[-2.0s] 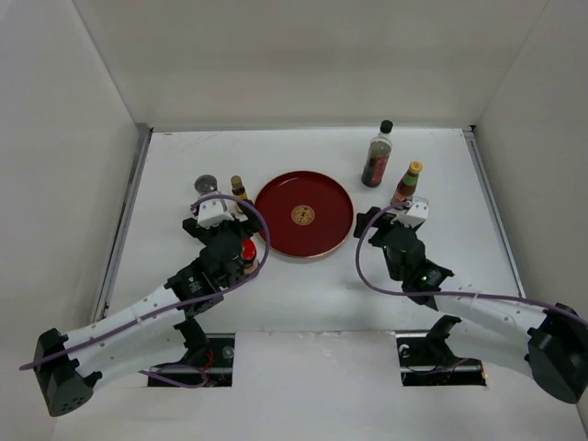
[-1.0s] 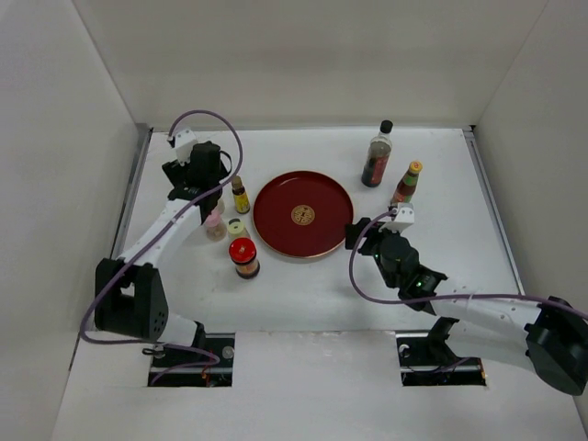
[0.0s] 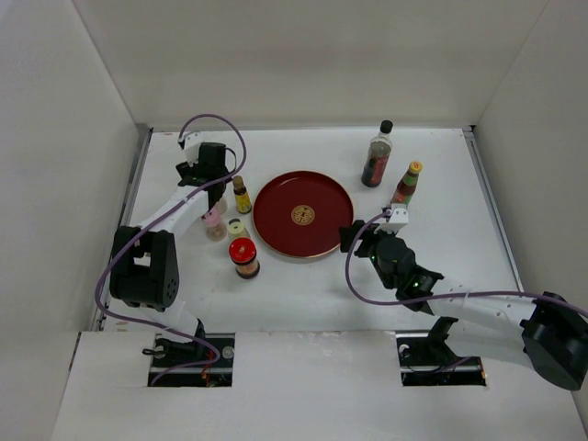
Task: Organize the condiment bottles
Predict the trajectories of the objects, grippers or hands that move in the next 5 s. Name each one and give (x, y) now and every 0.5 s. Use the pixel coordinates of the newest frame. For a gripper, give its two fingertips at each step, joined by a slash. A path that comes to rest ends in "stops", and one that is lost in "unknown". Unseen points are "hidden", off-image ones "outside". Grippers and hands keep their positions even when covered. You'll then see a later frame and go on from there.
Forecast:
glass grinder with gray lid: (210, 195) hidden (277, 168) (288, 183) stops
small yellow-label bottle: (240, 195) (240, 195) hidden (240, 195) (240, 195) hidden (240, 195) (243, 193) (260, 186) hidden (267, 198)
robot's left gripper: (198, 185)/(216, 176) (185, 155)/(206, 144) (264, 152)/(286, 148) (277, 170)/(297, 168) (274, 168)/(302, 165) (247, 159)/(276, 152) (228, 179)/(248, 173) (232, 183)/(241, 180) (257, 179)/(267, 178) (261, 185)/(275, 183) (251, 179)/(278, 174)

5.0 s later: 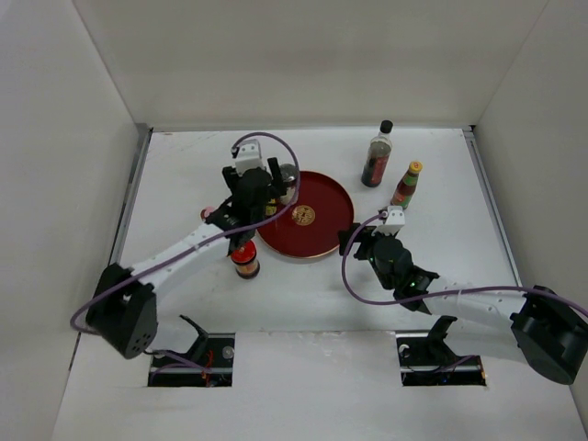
red-lidded jar: (244, 258) (244, 258) (244, 258) hidden hidden hidden hidden (293, 202) stops
cream-capped shaker: hidden hidden hidden hidden hidden hidden hidden (239, 233) hidden hidden (275, 208)
robot's left gripper: (248, 179)/(275, 174) (229, 230)/(263, 230) (231, 248)/(260, 249) (234, 239)/(259, 241) (279, 201)/(304, 205) (282, 194)/(304, 197) (275, 179)/(306, 181) (226, 209)/(257, 205) (226, 222)/(248, 219) (230, 217)/(246, 215) (265, 200)/(281, 199)

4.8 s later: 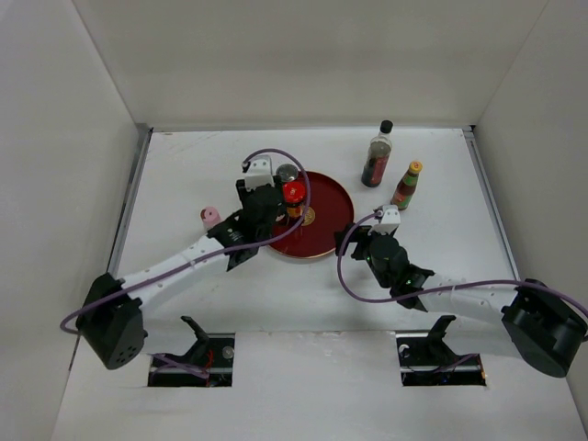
cream-capped shaker: (275, 208) hidden hidden (274, 222) (274, 222) (274, 222) (274, 222) hidden (274, 222) hidden (274, 222)
pink-capped shaker: (213, 223) (213, 223) (213, 223) (213, 223) hidden hidden (237, 221) (281, 236) (293, 238) stops
robot's left gripper: (259, 193)/(276, 192) (266, 201)/(283, 201) (263, 209)/(284, 209) (223, 199)/(256, 191) (194, 215)/(222, 203) (200, 214)/(213, 208) (217, 210)/(234, 208) (276, 218)/(292, 221) (290, 219)/(306, 222) (280, 222)/(309, 228) (233, 205)/(265, 202)
robot's right gripper: (336, 232)/(364, 231) (336, 230)/(364, 229) (337, 229)/(365, 228) (336, 229)/(365, 229) (336, 231)/(364, 231) (336, 232)/(364, 231) (336, 231)/(364, 230) (343, 226)/(367, 227) (362, 222)/(363, 223) (363, 221)/(364, 221) (346, 167)/(369, 171)

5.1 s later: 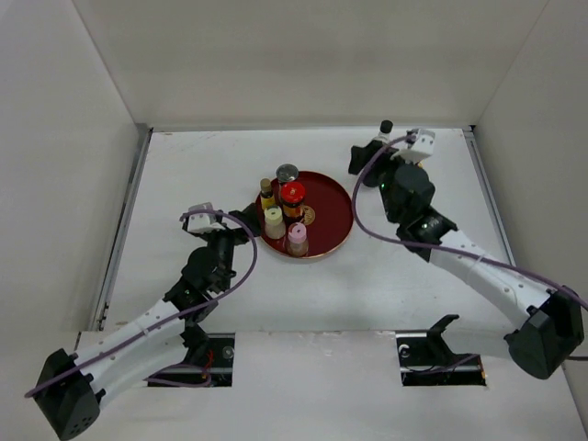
tall dark bottle with black cap: (378, 155) (378, 155) (378, 155) (366, 158) (337, 166) (321, 167) stops
red sauce bottle with yellow cap: hidden (406, 186) (406, 186) (406, 186) (406, 186) (406, 186) (406, 186) (406, 186) (406, 186) hidden (333, 199)
robot's left gripper: (221, 209)/(253, 203) (212, 223)/(240, 212) (213, 222)/(241, 212) (214, 223)/(242, 212) (214, 223)/(242, 212) (214, 223)/(242, 212) (214, 223)/(242, 212) (214, 223)/(242, 212) (215, 223)/(243, 213) (215, 224)/(244, 213) (203, 224)/(231, 210)
robot's right gripper: (355, 146)/(383, 153) (370, 126)/(401, 133) (376, 128)/(389, 131) (378, 125)/(390, 126) (332, 120)/(345, 119) (314, 140)/(325, 139) (304, 140)/(327, 139) (379, 131)/(410, 141) (406, 169)/(425, 176) (397, 166)/(412, 170) (336, 181)/(350, 180)

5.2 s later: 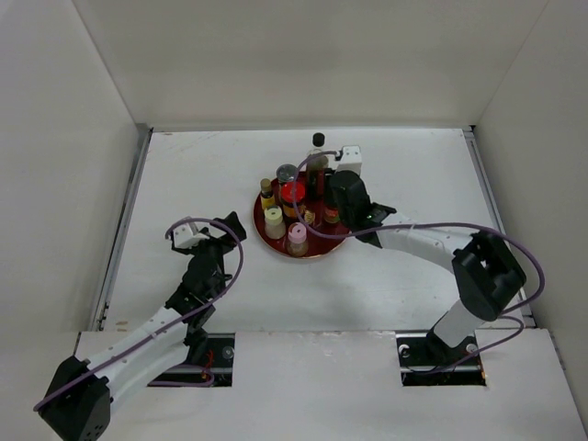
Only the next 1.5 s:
robot's left gripper: (205, 226)/(233, 211) (206, 227)/(234, 212) (208, 228)/(236, 213) (198, 239)/(225, 220)
robot's right gripper: (328, 184)/(342, 183) (312, 183)/(339, 181) (360, 174)/(391, 181) (389, 214)/(411, 231)

